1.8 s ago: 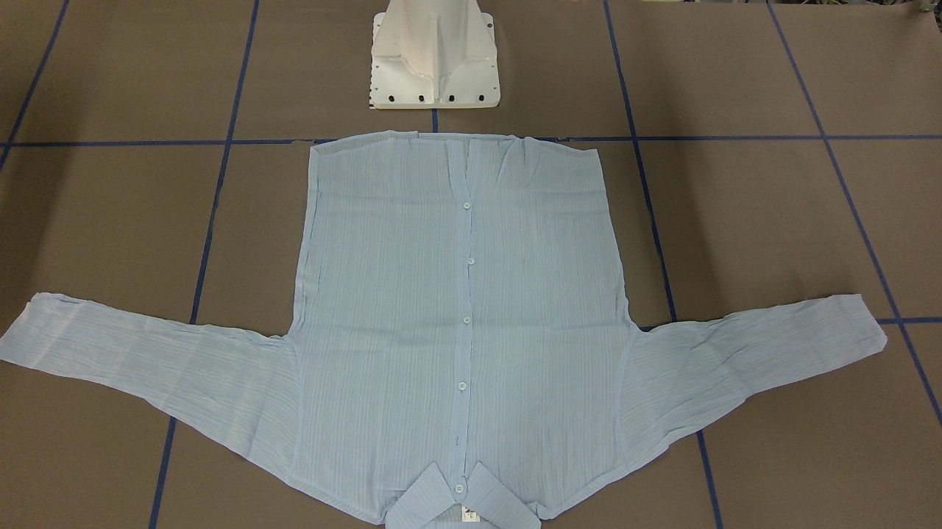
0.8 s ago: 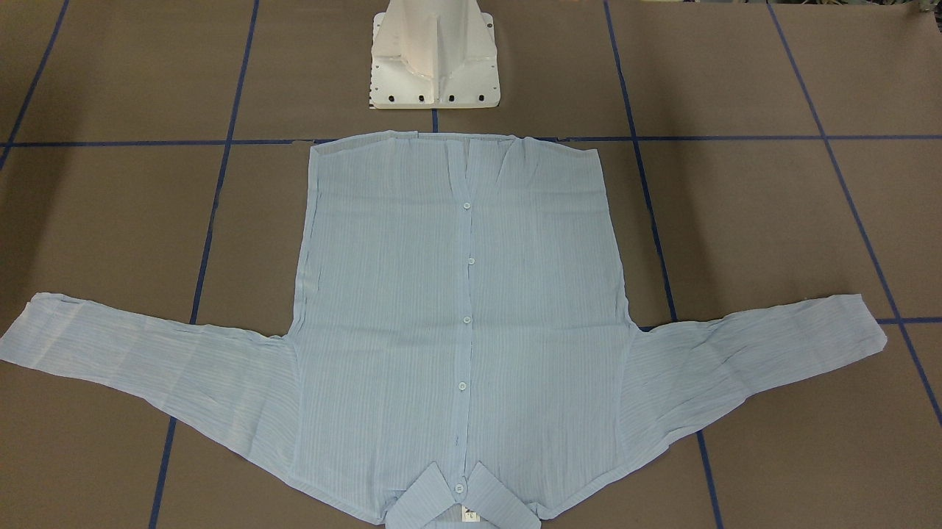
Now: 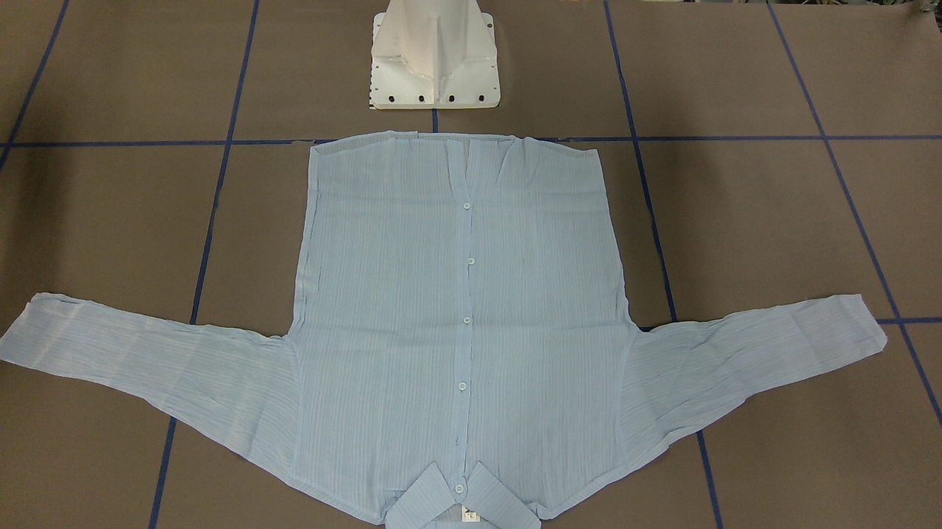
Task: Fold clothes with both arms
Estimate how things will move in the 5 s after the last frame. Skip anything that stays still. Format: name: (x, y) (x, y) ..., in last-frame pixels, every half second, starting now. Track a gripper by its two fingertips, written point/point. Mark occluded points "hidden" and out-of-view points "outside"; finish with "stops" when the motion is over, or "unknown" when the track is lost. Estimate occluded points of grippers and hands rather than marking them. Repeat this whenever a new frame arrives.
robot's right gripper: outside outside (19, 289)/outside (46, 304)/outside (56, 309)/(4, 322) (52, 313)/(15, 323) (51, 313)/(15, 322) (50, 312)/(14, 321) (48, 312)/(13, 320) (38, 315)/(27, 318) (34, 315)/(31, 316)

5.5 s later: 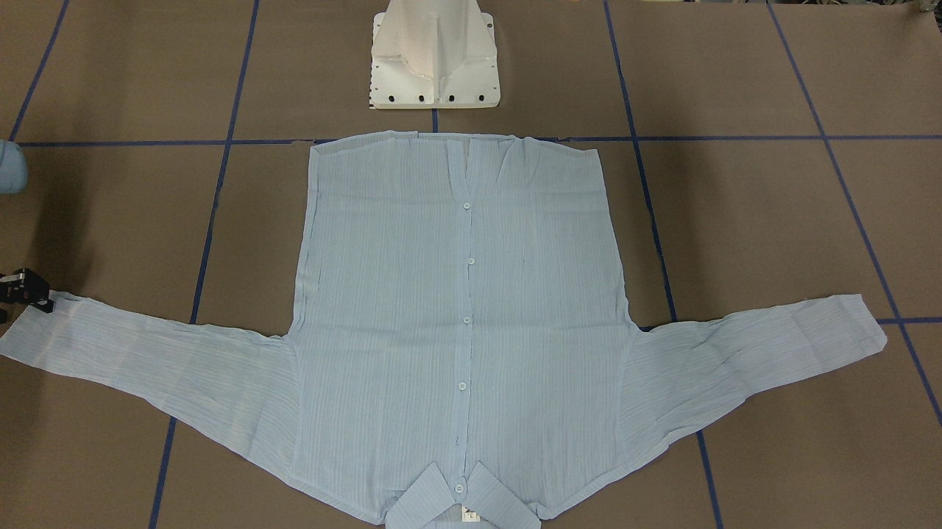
light blue button-up shirt: (453, 334) (453, 334) (453, 334) (453, 334) (451, 334) (451, 334) (460, 334) (469, 334) (480, 334) stops
robot's right gripper: (49, 310)/(11, 318) (51, 309)/(8, 318) (50, 308)/(8, 317) (43, 311)/(20, 316) (35, 313)/(32, 314) (29, 314)/(28, 314) (42, 299)/(41, 299) (174, 306)/(173, 307) (366, 338)/(365, 339) (461, 347)/(460, 348) (502, 347)/(501, 347)

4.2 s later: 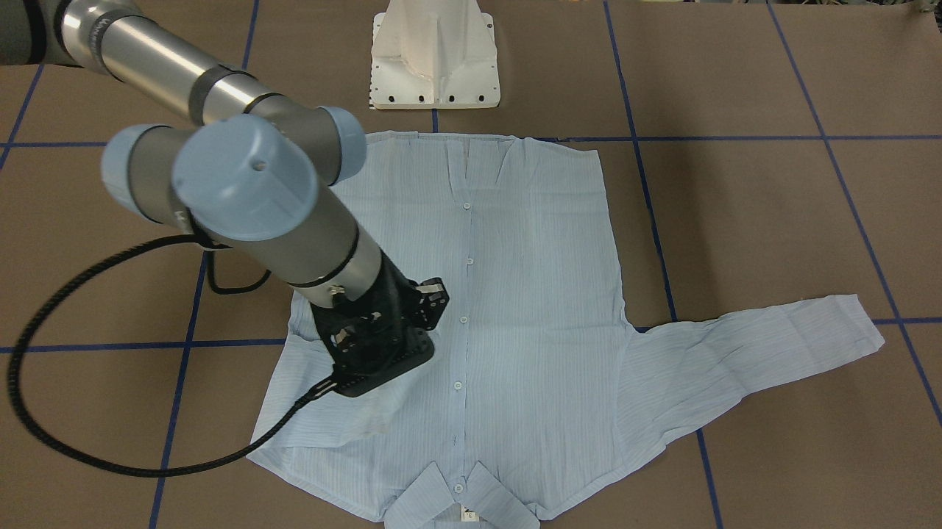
robot's left gripper: outside outside outside outside outside (920, 258)/(875, 264) (897, 273)/(856, 286) (900, 289)/(862, 303) (884, 294)/(848, 307) (872, 295)/(839, 306) (870, 296)/(842, 306)
robot's right gripper: (429, 345)/(428, 346) (479, 352)/(478, 353) (529, 336)/(517, 344) (565, 315)/(516, 341) (565, 312)/(508, 335) (523, 303)/(459, 319) (458, 306)/(389, 314) (407, 290)/(337, 299) stops

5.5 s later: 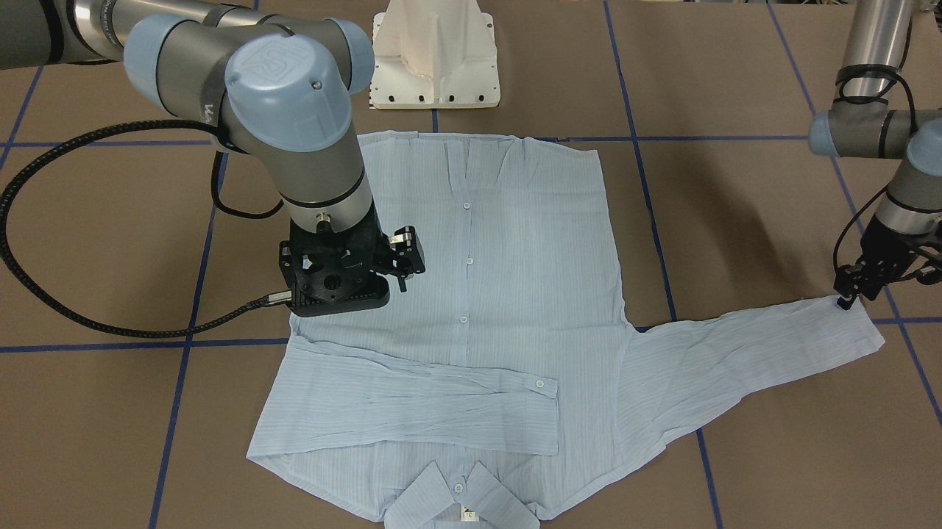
light blue button-up shirt: (489, 332) (491, 332) (493, 332) (492, 332) (480, 332) (469, 332) (465, 331) stops
robot's left gripper: (867, 298)/(844, 306) (859, 302)/(848, 306) (849, 306)/(848, 307) (838, 305)/(837, 305) (794, 336)/(792, 336) (641, 379)/(640, 379) (481, 366)/(480, 367) (458, 350)/(457, 351) (383, 325)/(380, 326) (395, 314)/(354, 323) (440, 333)/(390, 345)
robot's right gripper: (401, 286)/(331, 296) (401, 286)/(331, 296) (397, 287)/(328, 296) (380, 280)/(311, 289) (323, 278)/(256, 284) (217, 266)/(148, 275) (156, 260)/(85, 271) (157, 261)/(86, 271) (159, 261)/(88, 272) (162, 260)/(91, 271) (169, 257)/(99, 269)

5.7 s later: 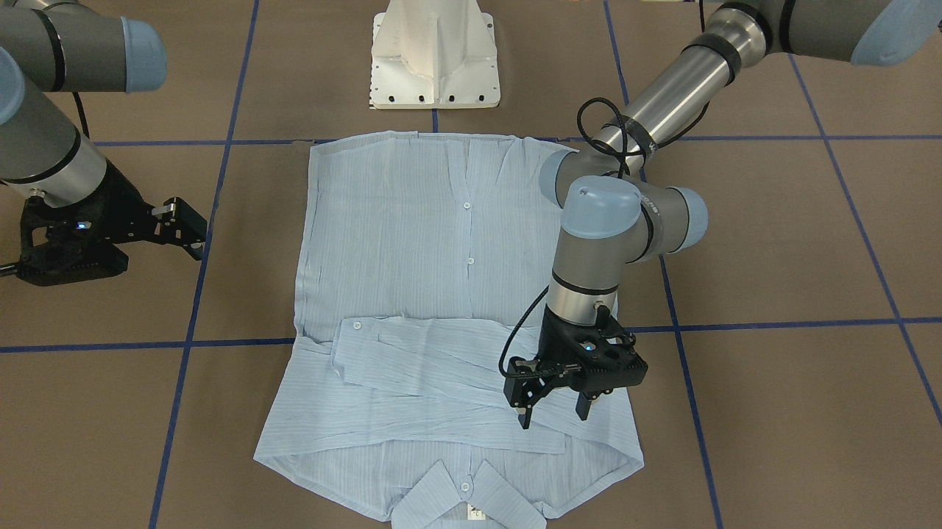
robot's left gripper: (578, 418)/(525, 425) (624, 437)/(574, 445) (632, 433)/(586, 441) (627, 432)/(589, 438) (616, 434)/(601, 436) (627, 442)/(627, 442) (673, 442)/(673, 442) (690, 441)/(689, 441) (700, 433)/(652, 437) (700, 348)/(645, 343) (724, 249)/(674, 243)
robot's right gripper: (199, 255)/(130, 265) (206, 254)/(138, 264) (209, 255)/(141, 265) (209, 255)/(141, 265) (209, 255)/(142, 265) (210, 255)/(142, 265) (210, 255)/(142, 265) (209, 255)/(142, 265) (209, 254)/(142, 265) (224, 234)/(158, 242) (275, 196)/(218, 202)

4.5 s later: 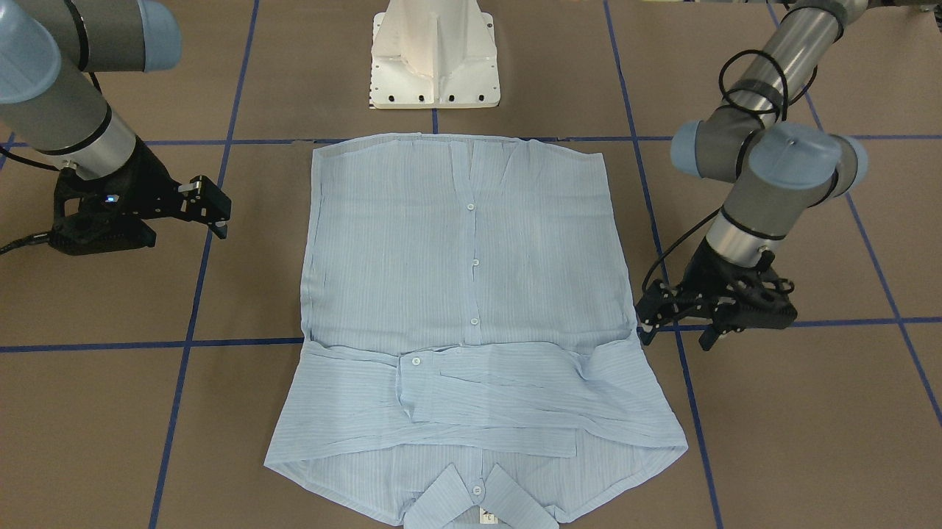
robot's left gripper: (700, 349)/(645, 344) (724, 249)/(674, 244) (675, 202)/(634, 202) (632, 183)/(595, 185) stops
robot's right gripper: (223, 234)/(158, 242) (275, 197)/(218, 202) (318, 165)/(266, 169) (340, 151)/(292, 154) (341, 156)/(295, 158) (334, 159)/(296, 159) (329, 161)/(295, 161) (326, 159)/(300, 159) (319, 157)/(311, 157) (318, 157)/(312, 157) (326, 157)/(303, 157)

